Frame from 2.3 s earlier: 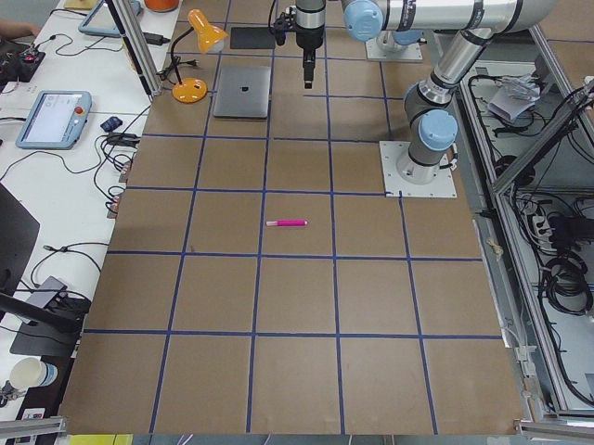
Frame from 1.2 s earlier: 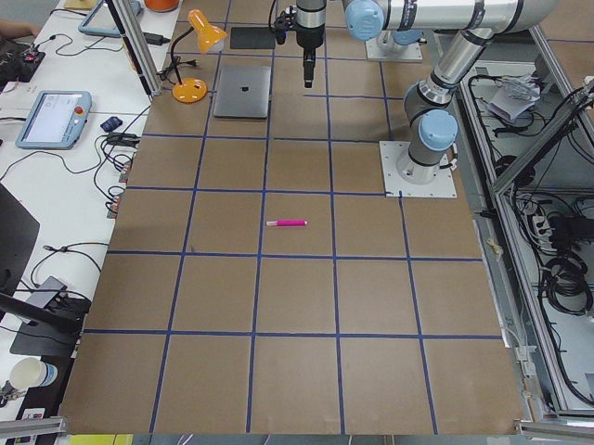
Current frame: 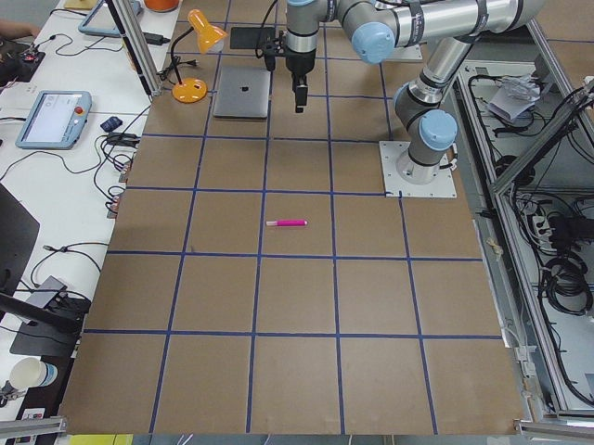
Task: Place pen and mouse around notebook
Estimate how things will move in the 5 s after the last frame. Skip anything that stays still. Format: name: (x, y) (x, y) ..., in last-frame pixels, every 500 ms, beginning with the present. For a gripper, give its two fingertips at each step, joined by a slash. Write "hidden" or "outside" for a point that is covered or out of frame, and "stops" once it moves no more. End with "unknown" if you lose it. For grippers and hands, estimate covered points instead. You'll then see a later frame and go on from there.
pink pen: (287, 223) (287, 223) (287, 223) (287, 223) (287, 223) (287, 223) (287, 223) (287, 223) (285, 221) (282, 213) (272, 177)
white computer mouse: hidden (297, 11) (297, 11) (296, 9) (293, 6) (282, 10) (266, 20) (250, 30) (248, 34) stops
robot's left gripper: (299, 112)/(296, 92) (294, 160)/(291, 137) (291, 191)/(290, 166) (287, 219)/(287, 194) (287, 230)/(285, 206) (291, 230)/(287, 207) (288, 234)/(284, 212) (286, 234)/(282, 215) (283, 228)/(282, 220) (277, 219)/(276, 215) (266, 186)/(264, 183)
robot's right gripper: outside (295, 11)/(293, 2) (296, 17)/(294, 8) (298, 18)/(296, 10) (297, 17)/(296, 11) (280, 11)/(278, 5) (249, 25)/(248, 18) (248, 39)/(247, 32) (251, 42)/(250, 35) (249, 33)/(249, 23) (257, 14)/(258, 3)

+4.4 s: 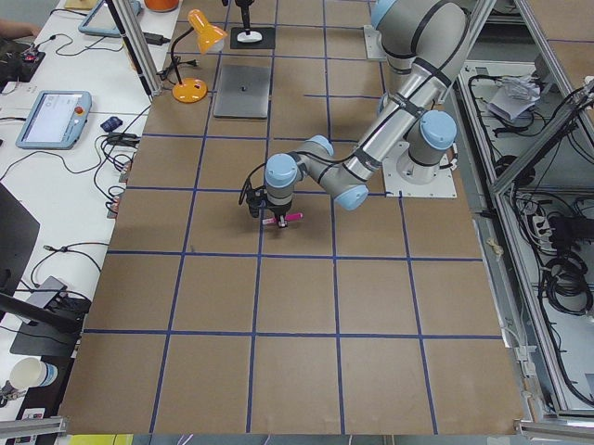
pink pen: (283, 219) (274, 183) (266, 148) (270, 125) (274, 104) (279, 96) (283, 89) stops
robot's left gripper: (279, 222)/(278, 217) (267, 193)/(265, 190) (264, 153)/(262, 149) (270, 125)/(267, 122) (279, 107)/(276, 105) (285, 96)/(282, 94) (287, 92)/(283, 90) (289, 94)/(285, 92) (295, 95)/(277, 87) (287, 106)/(272, 94) (280, 124)/(272, 107)
robot's right gripper: (249, 36)/(248, 26) (255, 17)/(255, 6) (273, 3)/outside outside outside outside stops

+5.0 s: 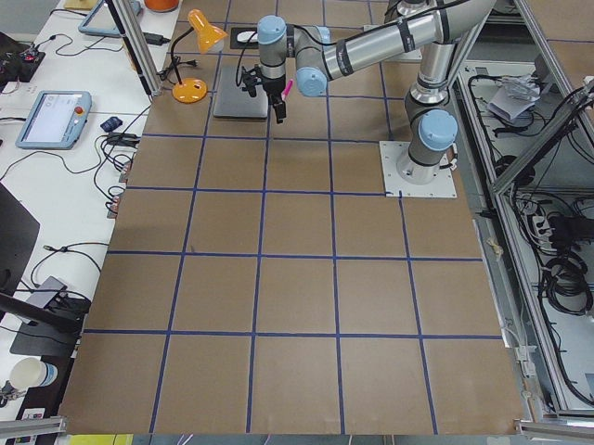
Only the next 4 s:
robot's left gripper: (280, 123)/(272, 106) (284, 136)/(280, 116) (294, 107)/(290, 86) (301, 91)/(299, 71) (303, 89)/(302, 70) stops

